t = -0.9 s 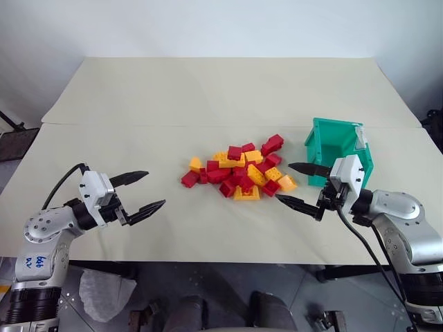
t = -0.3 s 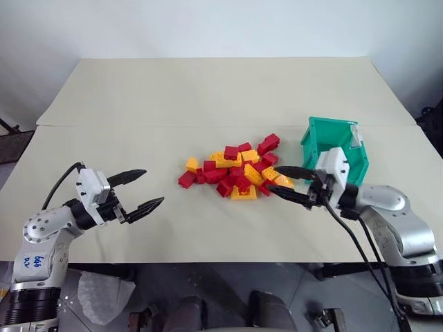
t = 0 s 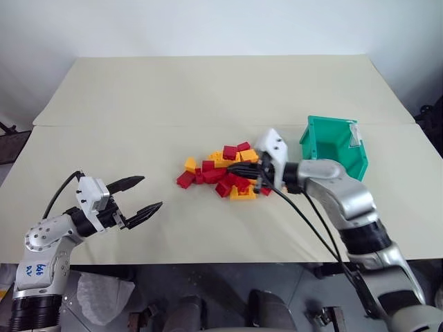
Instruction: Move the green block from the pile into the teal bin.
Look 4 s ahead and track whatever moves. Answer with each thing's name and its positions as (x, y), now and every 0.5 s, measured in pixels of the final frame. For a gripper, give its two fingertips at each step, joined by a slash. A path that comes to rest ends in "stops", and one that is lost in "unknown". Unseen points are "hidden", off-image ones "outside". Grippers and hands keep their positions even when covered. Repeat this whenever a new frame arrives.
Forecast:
green block: hidden (222, 163) (221, 161) (221, 160) (221, 160) (216, 163) (227, 142) (319, 141) (327, 162)
long yellow block: (227, 160) (224, 150) (220, 142) (220, 142) (220, 142) (220, 142) (222, 142) (223, 141) (230, 142)
square red block: (242, 183) (238, 183) (237, 183) (234, 205) (230, 228) (230, 228) (232, 228) (232, 228) (236, 228)
square red block: (230, 153) (226, 140) (236, 133) hidden hidden hidden (238, 133) (239, 133) (246, 133)
curved red block: (214, 175) (210, 174) (209, 174) (208, 174) (208, 173) (205, 177) (205, 179) (206, 179) (212, 178)
left gripper: (145, 177)/(163, 203) (155, 168)/(174, 194) (163, 164)/(182, 190) (164, 163)/(183, 188) (165, 161)/(185, 187) (167, 161)/(186, 187) (168, 162)/(187, 188) (195, 151)/(211, 182) (191, 154)/(206, 184)
right gripper: (228, 166)/(226, 169) (224, 156)/(223, 159) (220, 159)/(219, 163) (223, 156)/(219, 167) (226, 152)/(219, 171) (221, 158)/(216, 172) (234, 138)/(229, 150) (328, 143)/(316, 150) (354, 146)/(332, 164)

